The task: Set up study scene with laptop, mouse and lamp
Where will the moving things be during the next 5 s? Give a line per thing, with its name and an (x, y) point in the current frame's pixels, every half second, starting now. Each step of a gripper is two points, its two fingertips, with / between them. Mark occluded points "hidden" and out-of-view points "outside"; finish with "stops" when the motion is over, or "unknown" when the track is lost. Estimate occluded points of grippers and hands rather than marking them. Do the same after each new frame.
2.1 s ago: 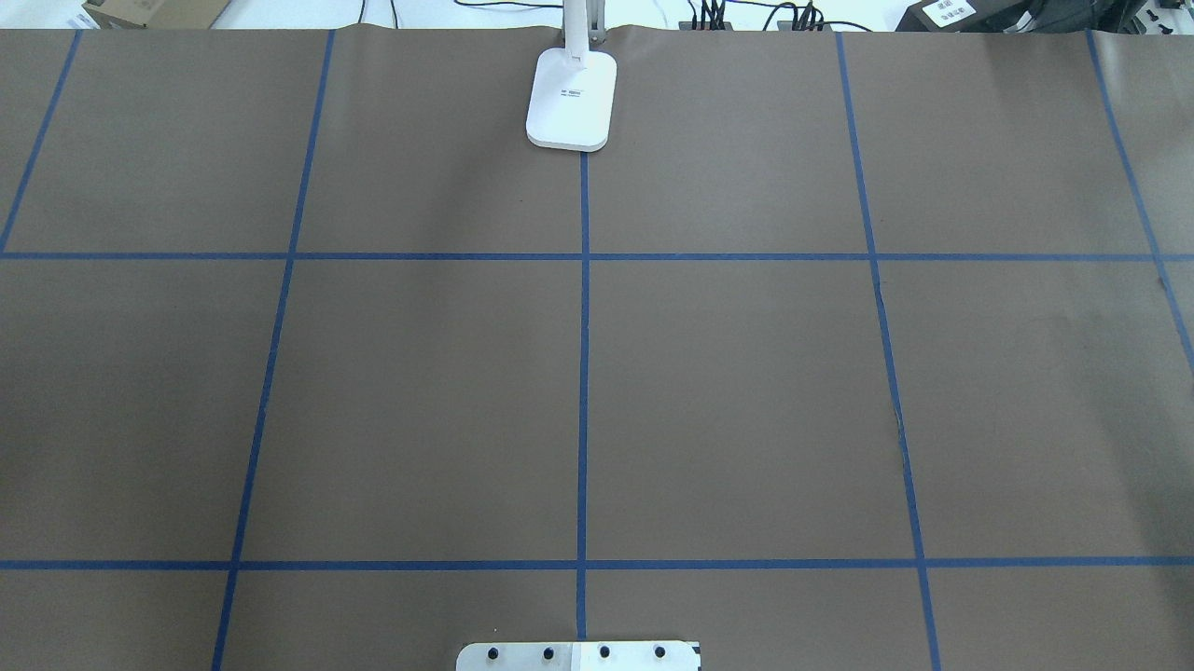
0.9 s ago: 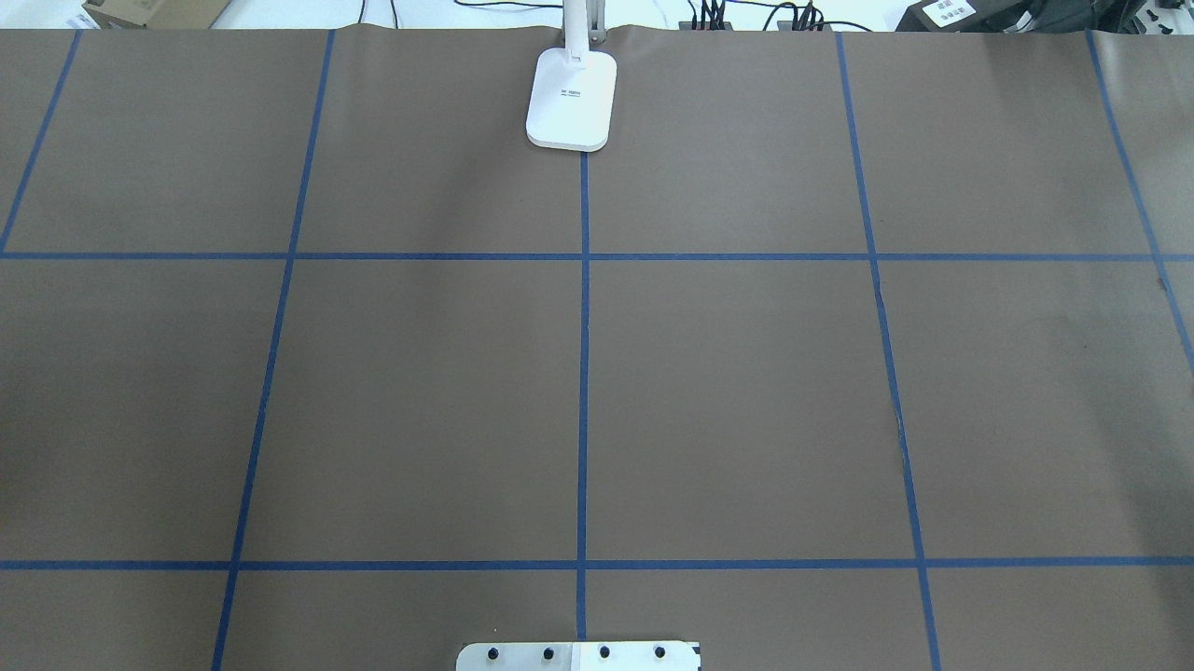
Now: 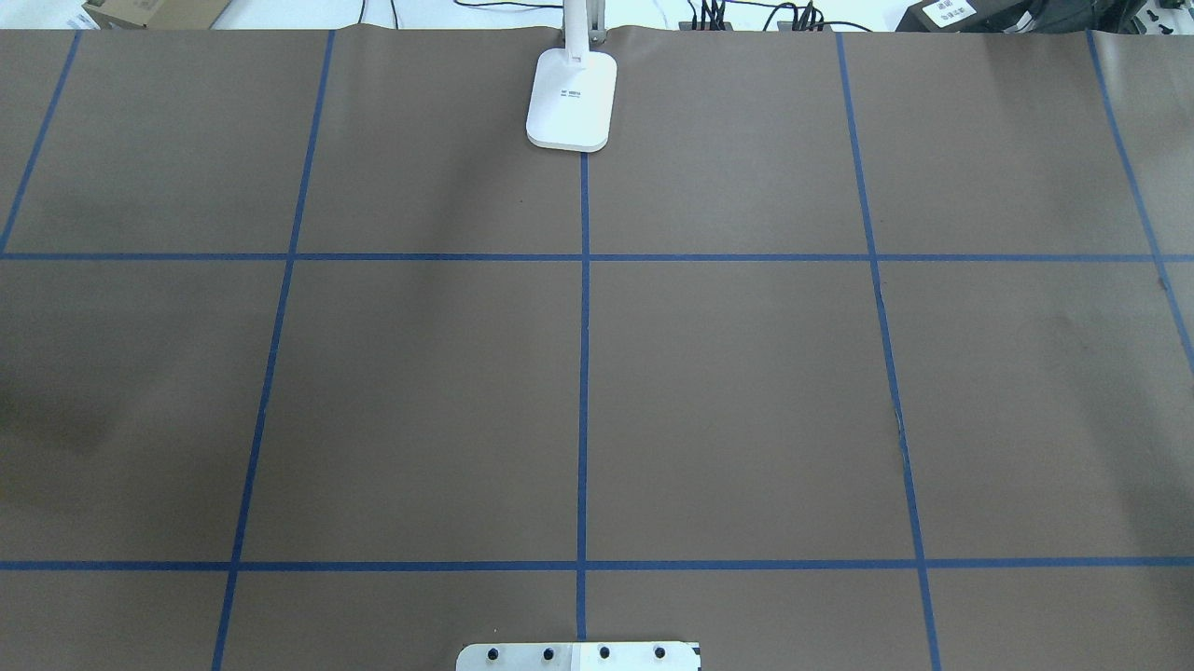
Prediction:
open grey laptop: hidden hidden (335, 254) (482, 287) (556, 293) (590, 282) (582, 263) (578, 251) (576, 244) stops
robot's left gripper: outside outside (216, 142)/(218, 136) (460, 195)/(460, 190) (560, 194)/(560, 190) (575, 178)/(575, 174) (565, 164)/(565, 160) (564, 150)/(564, 146) (560, 144)/(560, 140) (558, 166)/(562, 115) (467, 224)/(484, 163)

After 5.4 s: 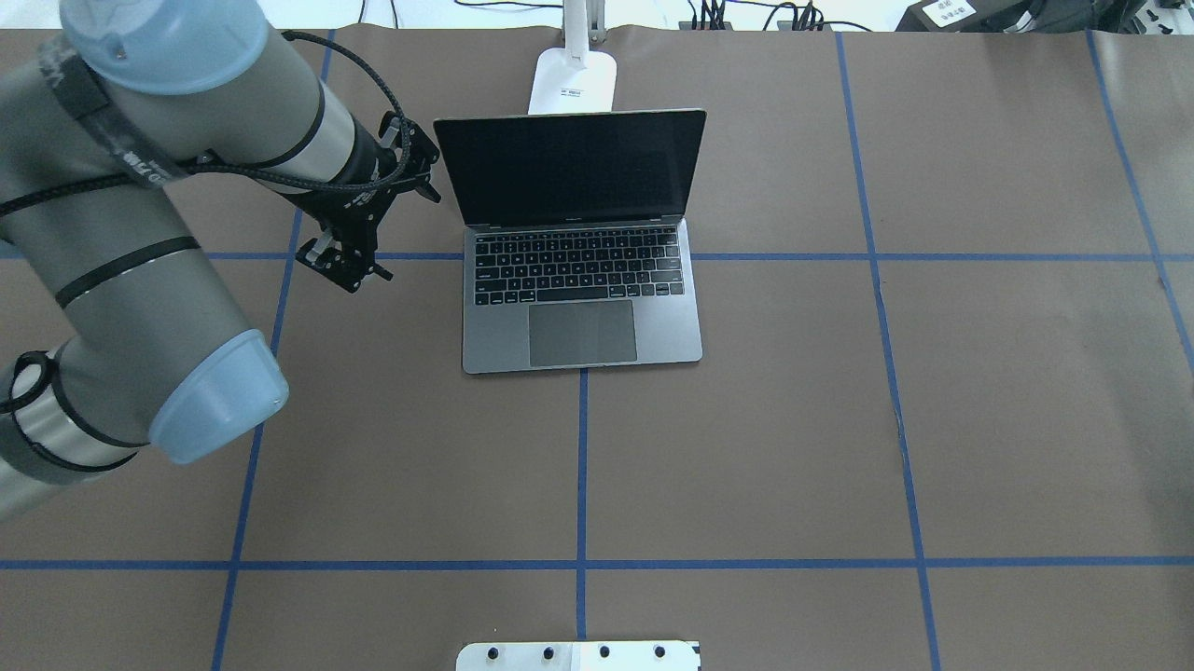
robot's left gripper: (368, 271)/(409, 204) (272, 304)/(348, 244) (217, 321)/(305, 274) (149, 321)/(244, 291) (125, 312)/(222, 285) (116, 302)/(214, 273) (106, 297)/(204, 267) stops

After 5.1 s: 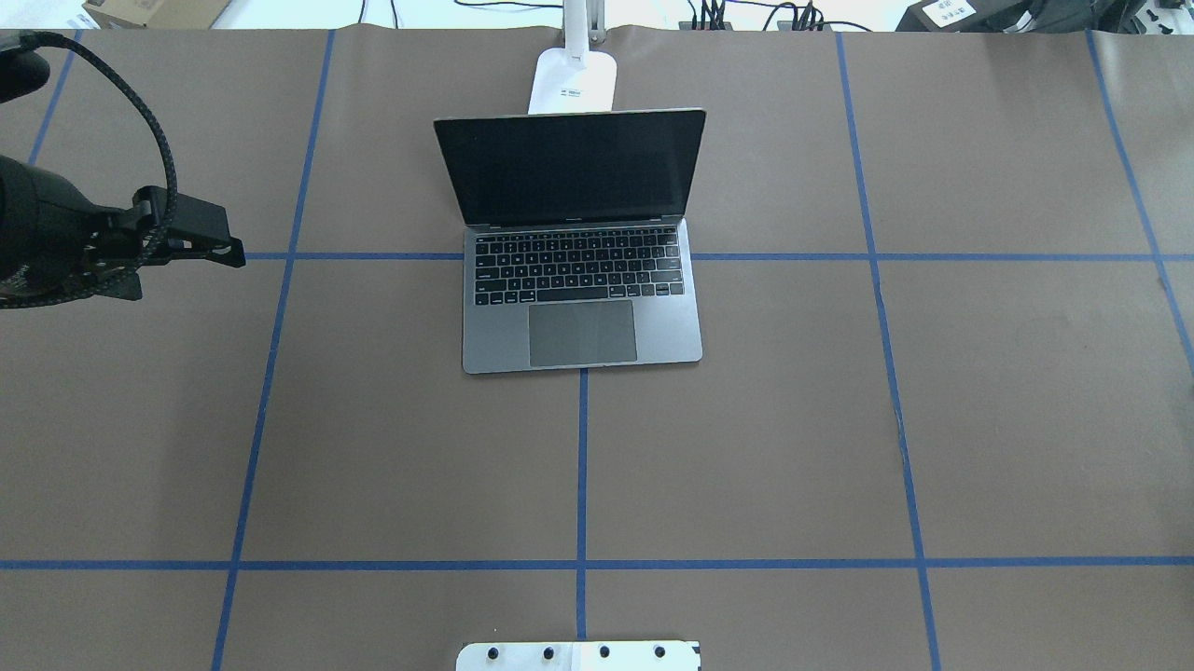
black mouse pad: hidden hidden hidden hidden hidden hidden hidden hidden hidden (1062, 351) (965, 339)
robot's left gripper: (101, 289)/(199, 258) (96, 287)/(195, 256) (94, 287)/(193, 256) (91, 287)/(190, 255) (91, 287)/(190, 256) (87, 284)/(187, 252) (83, 285)/(182, 252) (74, 289)/(175, 256) (67, 294)/(168, 260) stops
robot's right gripper: outside outside outside outside outside outside outside outside outside (1054, 323)/(1055, 323) (949, 308)/(949, 308)

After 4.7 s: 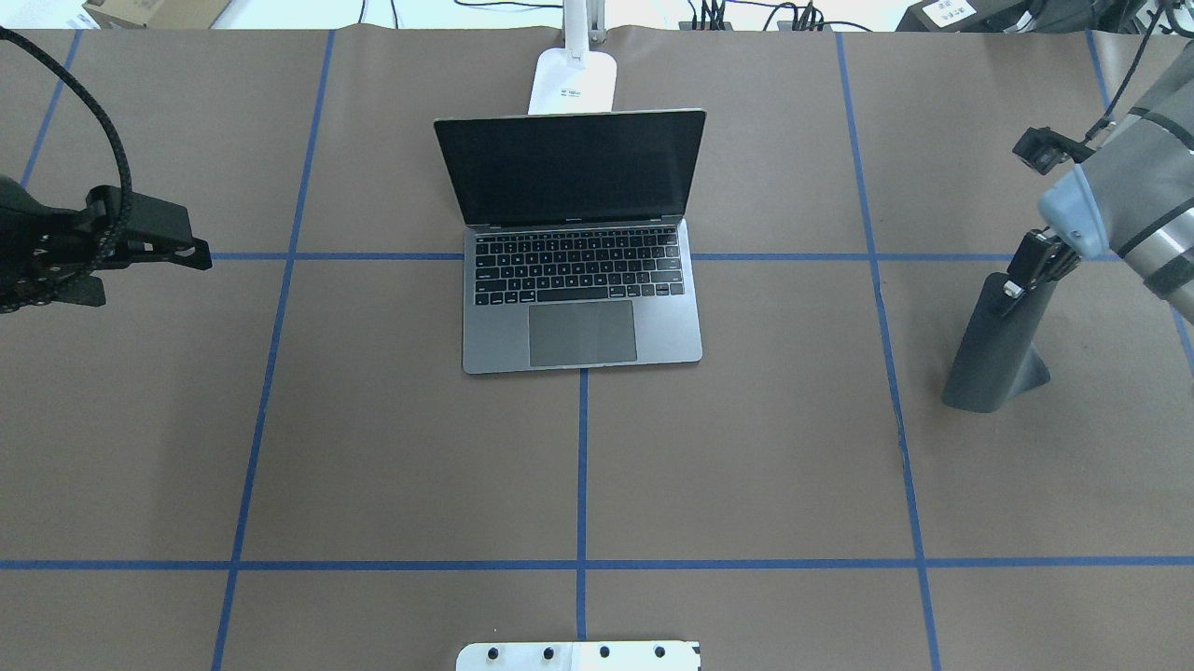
black mouse pad: (996, 349) (945, 333) (888, 313) (862, 305) (855, 307) (844, 314) stops
robot's left gripper: (62, 295)/(164, 261) (63, 295)/(165, 261) (63, 295)/(165, 261) (62, 294)/(164, 260) (61, 294)/(163, 260) (55, 296)/(159, 261) (38, 305)/(142, 272) outside/(107, 312) outside/(72, 356) outside/(60, 367) outside
robot's right gripper: (1001, 314)/(1001, 314) (922, 302)/(922, 302) (853, 275)/(854, 275) (813, 261)/(818, 262) (781, 243)/(797, 248) (763, 216)/(779, 224) (786, 196)/(807, 209) (849, 221)/(879, 233) (939, 227)/(977, 230) (1007, 207)/(1067, 203) (1041, 211)/(1109, 198)

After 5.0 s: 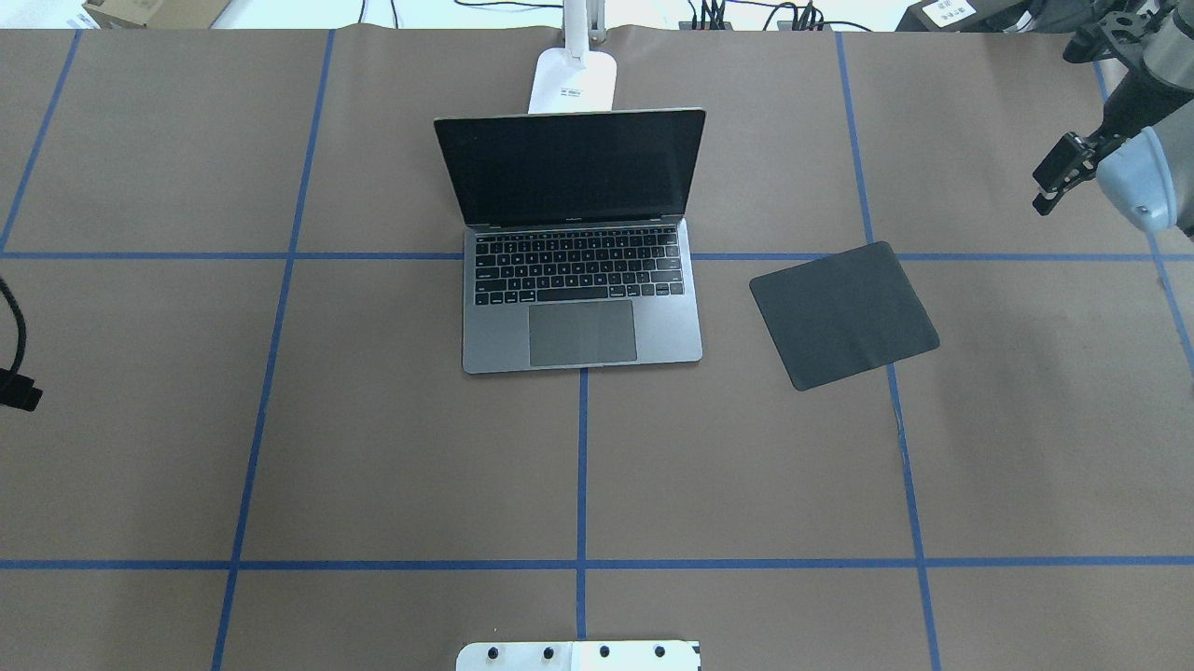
robot's right gripper: (1040, 210)/(1108, 197) (1044, 212)/(1110, 198) (1042, 209)/(1108, 194) (1037, 205)/(1105, 191) (1034, 205)/(1101, 191) (1028, 205)/(1095, 190) (1023, 209)/(1089, 193) stops

